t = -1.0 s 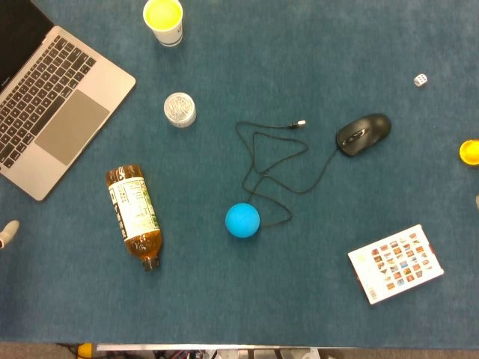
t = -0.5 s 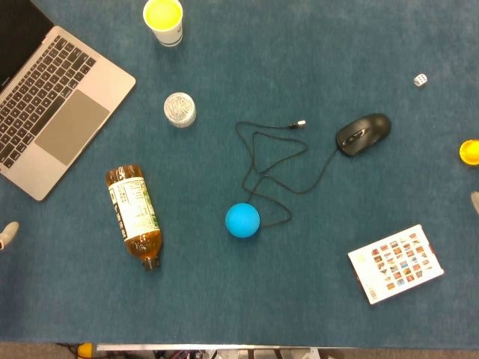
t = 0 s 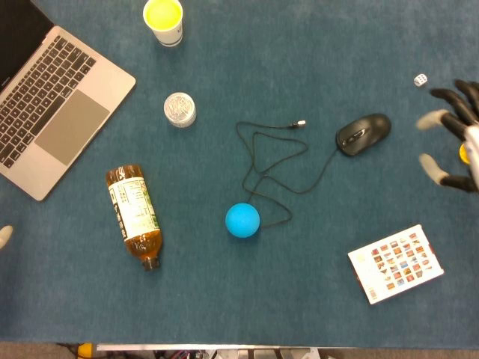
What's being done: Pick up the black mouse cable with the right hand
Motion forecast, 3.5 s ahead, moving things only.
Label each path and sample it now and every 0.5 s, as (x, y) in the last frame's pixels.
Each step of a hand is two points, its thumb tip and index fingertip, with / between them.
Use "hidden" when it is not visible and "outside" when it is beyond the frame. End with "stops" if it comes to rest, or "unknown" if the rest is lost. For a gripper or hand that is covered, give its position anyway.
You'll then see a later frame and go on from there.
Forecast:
black mouse cable: (274, 165) (274, 165) (274, 165) (274, 165) (274, 165) (273, 166) (260, 159) (239, 162)
left robot hand: (10, 228)/(0, 193) (1, 233)/(0, 198) outside outside outside outside outside outside
right robot hand: (424, 158)/(420, 125) (348, 134)/(341, 106) (317, 129)/(308, 104) (302, 131)/(296, 114) (298, 135)/(293, 122) (295, 132)/(293, 124) (275, 119)/(274, 111) (241, 123)/(239, 114)

